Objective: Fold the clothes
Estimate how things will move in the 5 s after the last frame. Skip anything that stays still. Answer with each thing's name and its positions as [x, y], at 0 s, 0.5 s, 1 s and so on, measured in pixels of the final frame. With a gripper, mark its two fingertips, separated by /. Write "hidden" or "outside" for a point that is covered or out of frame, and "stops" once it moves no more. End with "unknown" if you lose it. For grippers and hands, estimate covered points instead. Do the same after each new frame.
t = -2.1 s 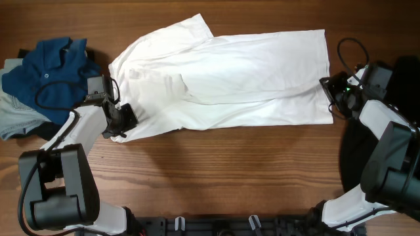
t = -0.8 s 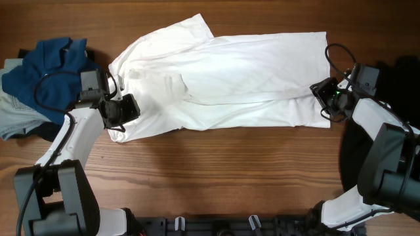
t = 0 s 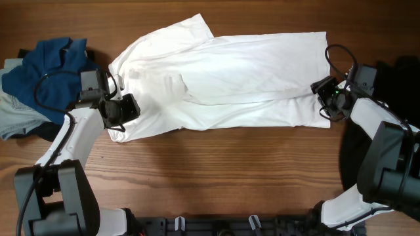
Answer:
robot's left gripper: [133, 110]/[138, 108] [133, 110]/[138, 108] [133, 109]/[138, 107] [133, 109]/[138, 107] [133, 110]/[139, 107] [133, 110]/[139, 107] [135, 110]/[143, 107] [180, 103]/[194, 108] [185, 94]/[192, 98] [185, 90]/[185, 90] [196, 95]/[207, 103]
robot's right gripper: [312, 86]/[321, 99] [310, 88]/[316, 96] [306, 86]/[310, 93] [316, 78]/[316, 78] [311, 86]/[318, 96] [318, 80]/[318, 80] [318, 72]/[321, 78] [314, 83]/[320, 90] [312, 87]/[318, 94] stops

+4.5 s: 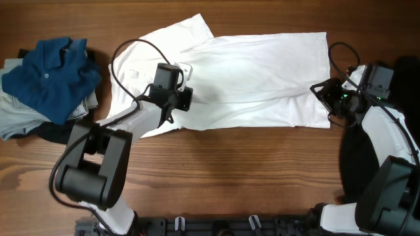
robot's left gripper: [185, 90]/[185, 90] [196, 95]/[207, 103] [199, 93]/[205, 99] [199, 97]/[203, 100] [197, 94]/[200, 96] [198, 95]/[199, 95] [192, 83]/[201, 89] [197, 83]/[204, 87] [204, 111]/[210, 114] [198, 118]/[204, 121] [199, 117]/[205, 120]
robot's right gripper: [312, 88]/[318, 95] [312, 89]/[319, 97] [312, 91]/[318, 98] [312, 91]/[318, 98] [313, 93]/[319, 100] [308, 123]/[308, 123] [317, 131]/[318, 131] [317, 127]/[319, 130] [307, 110]/[311, 114] [306, 108]/[308, 110] [308, 95]/[308, 95]

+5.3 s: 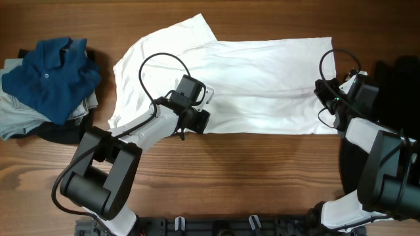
white t-shirt: [221, 85] [221, 85] [221, 85] [221, 85] [221, 85] [221, 86] [223, 91] [223, 97] [222, 104] stops
robot's left gripper: [198, 117]/[205, 120] [198, 116]/[208, 121] [197, 116]/[207, 121] [130, 124]/[146, 120] [111, 141]/[124, 132] [115, 134]/[115, 134] [116, 135]/[116, 135] [104, 142]/[105, 142] [93, 118]/[106, 108] [159, 43]/[178, 44] [175, 34]/[193, 39]
robot's right gripper: [317, 81]/[318, 82] [306, 97]/[306, 98] [300, 79]/[301, 81] [321, 115]/[328, 128] [323, 121]/[333, 138] [324, 121]/[335, 138] [312, 128]/[313, 129] [326, 153]/[330, 158] [341, 103]/[350, 117] [334, 94]/[344, 108] [334, 94]/[344, 108]

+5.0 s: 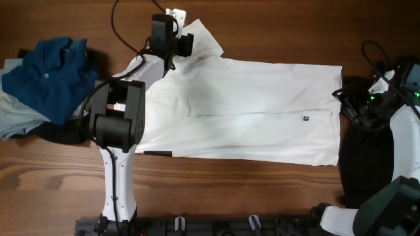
white t-shirt: [222, 105] [222, 105] [223, 108] [223, 111] [223, 113] stops
robot's left gripper: [175, 33]/[193, 37] [181, 41]/[181, 41] [165, 49]/[165, 49] [158, 73]/[158, 73] [157, 77]/[157, 77] [156, 77]/[156, 77] [147, 88]/[160, 88] [142, 72]/[152, 72] [143, 80]/[150, 79] [152, 80]/[153, 80] [141, 75]/[141, 75]
robot's right gripper: [334, 94]/[344, 108] [334, 94]/[344, 107] [347, 65]/[358, 74] [335, 71]/[345, 80] [325, 70]/[328, 72] [327, 71]/[327, 71] [330, 80]/[330, 80] [331, 80]/[331, 80] [331, 80]/[331, 80] [331, 80]/[331, 80] [330, 75]/[335, 77]

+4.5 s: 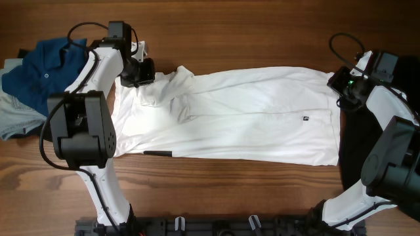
white t-shirt: [223, 115] [223, 115] [223, 114] [223, 113] [223, 113] [221, 114] [217, 123] [217, 125] stops
robot's left gripper: [152, 80]/[153, 80] [141, 75]/[141, 75] [138, 71]/[138, 71] [137, 70]/[137, 70] [137, 71]/[137, 71] [123, 73]/[123, 73] [117, 95]/[117, 95] [104, 105]/[104, 105] [107, 116]/[107, 116] [105, 120]/[108, 119] [112, 105]/[121, 102]
robot's right gripper: [331, 80]/[331, 80] [330, 75]/[335, 77] [326, 70]/[342, 76] [326, 66]/[334, 70] [324, 67]/[325, 67] [336, 79]/[336, 79] [335, 107]/[335, 108] [328, 107]/[329, 107] [329, 121]/[348, 135] [321, 128]/[328, 134] [319, 127]/[330, 136]

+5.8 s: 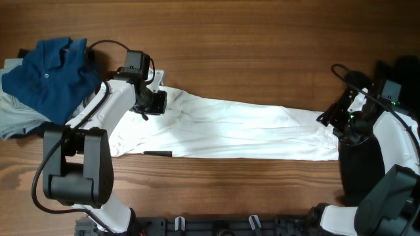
white t-shirt: [214, 127] [214, 127] [214, 127] [214, 127] [214, 127] [214, 127] [195, 126] [185, 125] stops
robot's left gripper: [158, 107]/[163, 108] [167, 120]/[167, 120] [178, 129]/[188, 132] [134, 134]/[154, 130] [125, 144]/[127, 143] [131, 103]/[136, 101] [111, 116]/[111, 116] [107, 117]/[107, 117] [107, 116]/[107, 116] [114, 115]/[114, 115] [114, 117]/[122, 111]
robot's right gripper: [318, 119]/[332, 131] [318, 118]/[333, 130] [319, 117]/[333, 129] [318, 116]/[334, 129] [318, 116]/[334, 129] [321, 105]/[338, 118] [319, 104]/[339, 116] [300, 108]/[308, 112] [305, 97]/[305, 97] [289, 111]/[298, 118] [290, 114]/[304, 122]

